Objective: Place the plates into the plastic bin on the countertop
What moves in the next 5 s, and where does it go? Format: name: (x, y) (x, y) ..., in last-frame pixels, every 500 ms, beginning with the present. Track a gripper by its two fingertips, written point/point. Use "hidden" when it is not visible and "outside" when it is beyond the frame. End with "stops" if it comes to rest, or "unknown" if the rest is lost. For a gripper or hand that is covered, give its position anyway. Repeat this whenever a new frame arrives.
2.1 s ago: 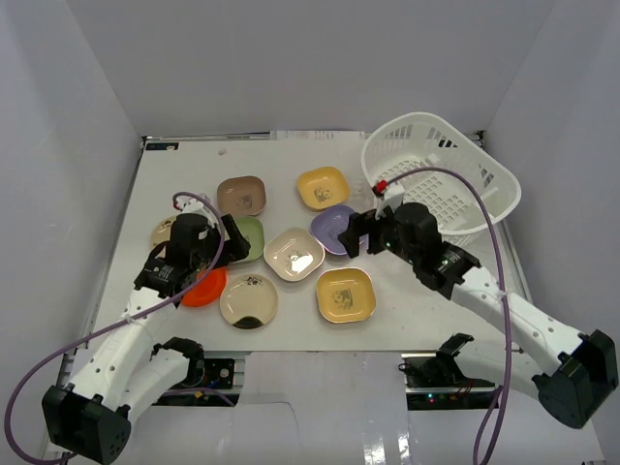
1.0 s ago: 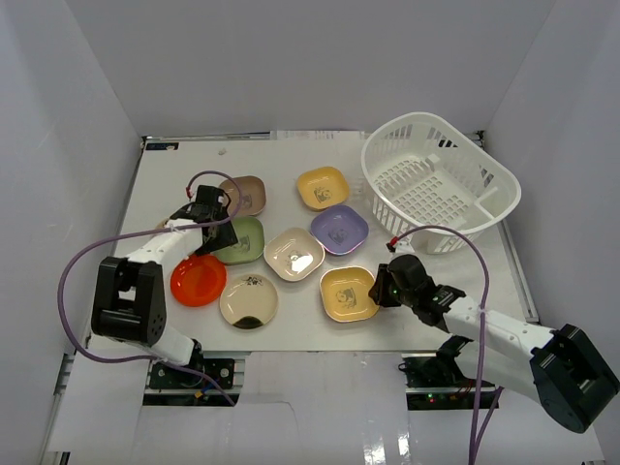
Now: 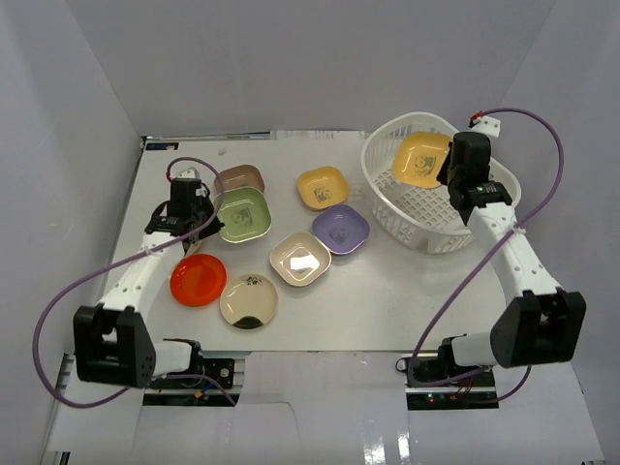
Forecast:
yellow square plate: (422, 159) (427, 196) (432, 202) (432, 202) hidden hidden hidden hidden hidden hidden hidden
green square plate: (242, 214) (314, 172) (405, 163) (435, 196) (423, 204) stops
cream square plate: (300, 259) (300, 259) (300, 259) (300, 259) (300, 259) (300, 259) (300, 259) (302, 263) (322, 243) (371, 179) (406, 201)
brown square plate: (239, 186) (239, 186) (239, 186) (239, 186) (239, 186) (239, 186) (239, 186) (239, 186) (241, 188) (251, 187) (282, 167)
robot's left gripper: (219, 224)/(219, 224) (280, 176)/(280, 176) (389, 162)/(389, 162) (409, 195)/(412, 196) (392, 160)/(421, 162) (245, 221)/(268, 214) (209, 232)/(230, 214) (214, 217)/(232, 202) (218, 212)/(229, 203) (224, 205)/(224, 205) (232, 167)/(232, 167)
robot's right gripper: (450, 168)/(450, 168) (433, 193)/(453, 200) (490, 145)/(493, 147) (467, 160)/(470, 160) (432, 183)/(438, 184) (324, 260)/(345, 252) (320, 270)/(342, 265) (326, 265)/(335, 265) (328, 261)/(328, 261) (440, 173)/(440, 173) (445, 205)/(454, 209)

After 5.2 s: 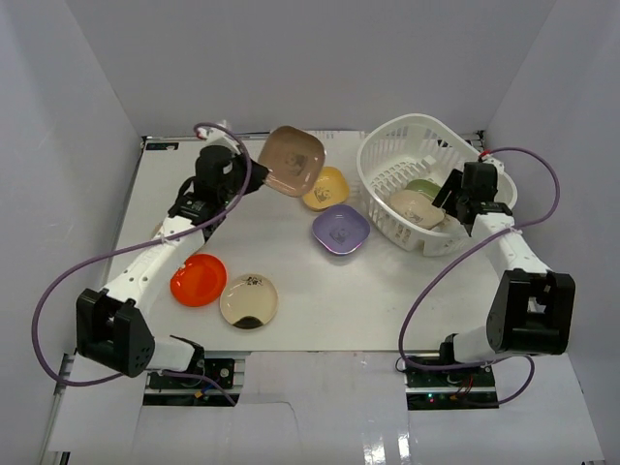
brown square plate: (292, 161) (362, 194) (394, 181) (422, 193) (430, 203) (425, 201) hidden (425, 201) stops
purple square plate: (340, 230) (340, 230) (340, 230) (340, 230) (345, 227) (348, 225) (347, 225) (339, 236) (334, 229) (401, 179) (426, 180)
robot's left gripper: (265, 169)/(265, 169) (334, 194)/(334, 194) (328, 197)/(356, 199) (288, 225)/(315, 225) (296, 249)/(320, 246) (307, 237)/(324, 232) (309, 232)/(329, 224) (320, 233)/(320, 233) (308, 227)/(308, 227) (315, 188)/(333, 181) (286, 204)/(305, 196)
robot's right gripper: (440, 200)/(462, 211) (401, 176)/(426, 178) (401, 187)/(404, 188) (465, 190)/(468, 192) (441, 192)/(464, 206) (420, 191)/(441, 200) (389, 200)/(411, 204) (376, 208)/(398, 209) (350, 236)/(358, 234) (399, 182)/(400, 182) (454, 202)/(456, 203)

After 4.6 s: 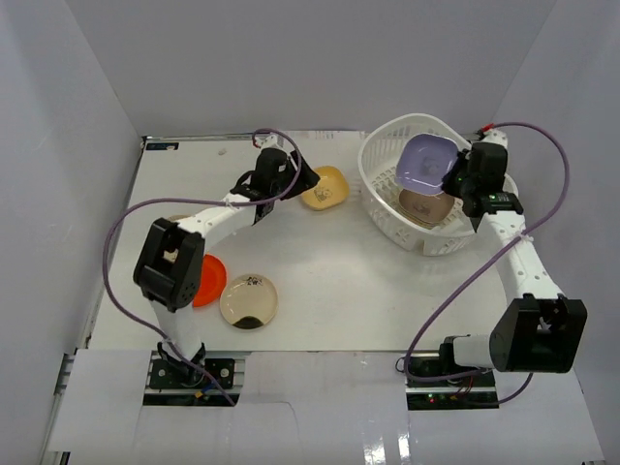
purple square plate: (427, 164) (426, 184) (425, 199) (425, 199) (425, 199) (425, 199) hidden hidden hidden hidden hidden
yellow square plate: (323, 188) (324, 187) (325, 188) (321, 198) (322, 207) (402, 184) (430, 190) (427, 198) stops
beige round plate with dark patch: (249, 301) (249, 301) (249, 301) (249, 301) (249, 301) (249, 301) (249, 301) (249, 301) (249, 301) (266, 295) (349, 201)
robot's left gripper: (300, 186)/(318, 178) (289, 206)/(308, 197) (297, 200)/(310, 193) (286, 215)/(286, 215) (291, 221)/(296, 220) (236, 225)/(264, 222) (214, 243)/(246, 237) (201, 240)/(229, 227) (150, 250)/(166, 225) (150, 269)/(163, 244) (159, 255)/(165, 242)
robot's right gripper: (442, 178)/(444, 179) (442, 196)/(456, 207) (433, 186)/(455, 200) (362, 202)/(389, 201) (340, 207)/(341, 207) (454, 173)/(455, 174) (436, 184)/(460, 198) (301, 244)/(321, 238) (273, 295)/(284, 293) (285, 295)/(285, 295) (352, 190)/(352, 190)

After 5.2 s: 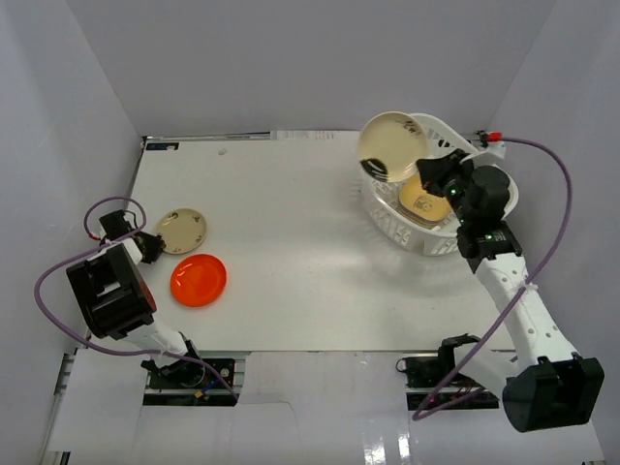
beige round plate with dark patch: (392, 147) (420, 190) (429, 201) (429, 201) (429, 201) (429, 201) (429, 201) (429, 201) hidden hidden hidden
orange round plate: (199, 280) (199, 280) (199, 280) (198, 280) (204, 273) (282, 231) (424, 191) (431, 196) stops
tan patterned round plate: (180, 231) (182, 210) (212, 177) (228, 151) (255, 164) (303, 164) (411, 172) (435, 162) (431, 184) (422, 194) (421, 195)
robot's left gripper: (162, 249)/(163, 245) (166, 234)/(166, 234) (193, 197)/(193, 197) (203, 168)/(203, 168) (225, 178)/(225, 178) (271, 172)/(271, 172) (379, 169)/(379, 169) (406, 161)/(406, 161) (407, 181)/(407, 181) (396, 186)/(423, 179) (375, 129)/(404, 137)
robot's right gripper: (420, 161)/(420, 161) (451, 199)/(456, 203) (363, 199)/(380, 202) (246, 275)/(259, 274) (218, 278)/(220, 278) (313, 189)/(313, 189) (453, 192)/(453, 192) (455, 187)/(470, 204) (493, 177)/(504, 193) (488, 169)/(501, 186) (470, 153)/(488, 160)

